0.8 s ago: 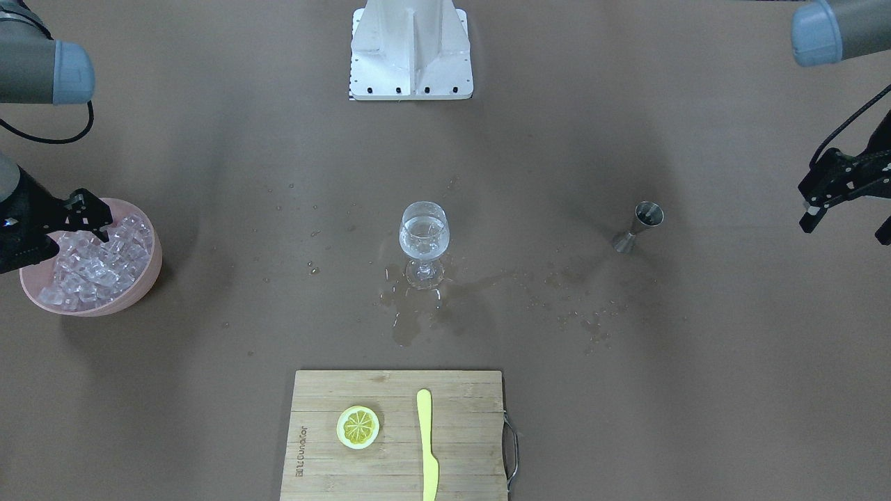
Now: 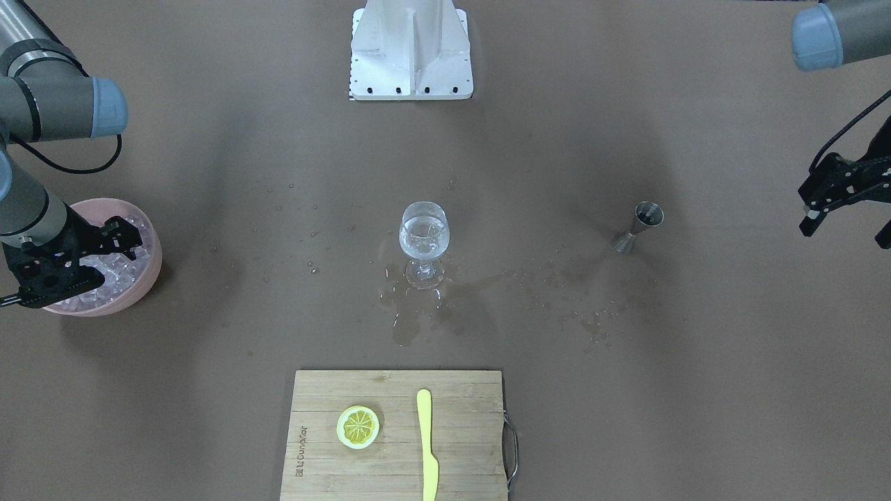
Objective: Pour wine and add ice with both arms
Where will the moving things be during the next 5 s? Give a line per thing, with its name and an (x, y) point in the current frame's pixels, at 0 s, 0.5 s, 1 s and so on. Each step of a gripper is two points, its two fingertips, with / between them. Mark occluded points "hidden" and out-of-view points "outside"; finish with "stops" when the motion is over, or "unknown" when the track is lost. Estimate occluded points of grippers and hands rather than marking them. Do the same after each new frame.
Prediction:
clear ice cube: (109, 270) (109, 271) (108, 272) (92, 275) (106, 265) (154, 240) (256, 216) (376, 194) (399, 207) (413, 223) (425, 236)
robot's left gripper: (879, 246)/(807, 234) (878, 246)/(807, 233) (878, 245)/(806, 233) (878, 245)/(806, 232) (880, 244)/(808, 232) outside/(826, 239) outside/(870, 244) outside/(882, 248) outside/(887, 254) stops
robot's right gripper: (129, 261)/(72, 283) (126, 266)/(72, 285) (119, 270)/(81, 285) (99, 281)/(84, 287) (103, 278)/(86, 285) (163, 257)/(145, 264) (269, 226)/(253, 234) (383, 205)/(368, 213) (418, 207)/(404, 214) (422, 210)/(405, 218) (435, 207)/(387, 228)

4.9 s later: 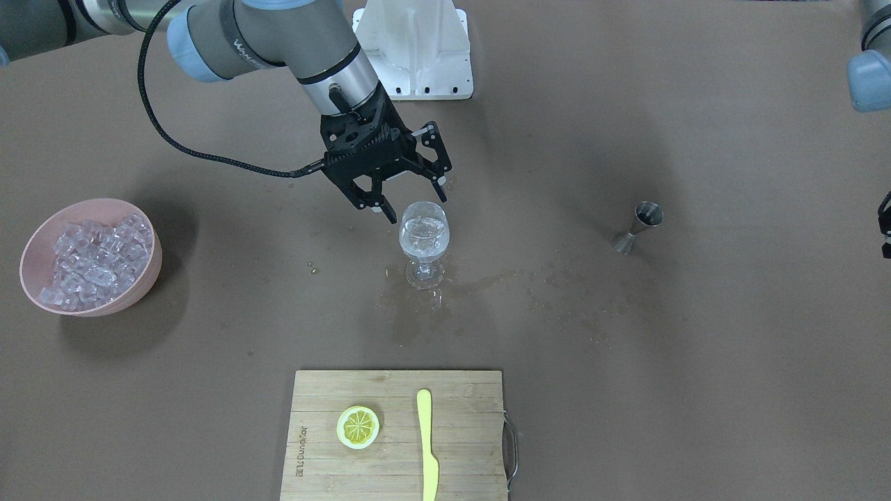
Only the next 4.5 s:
robot's left gripper: outside/(890, 255) outside outside outside outside outside outside stops
robot's right gripper: (433, 209)/(390, 228) (426, 196)/(368, 221) (262, 227)/(203, 249) (68, 275)/(11, 284) outside outside outside outside outside outside

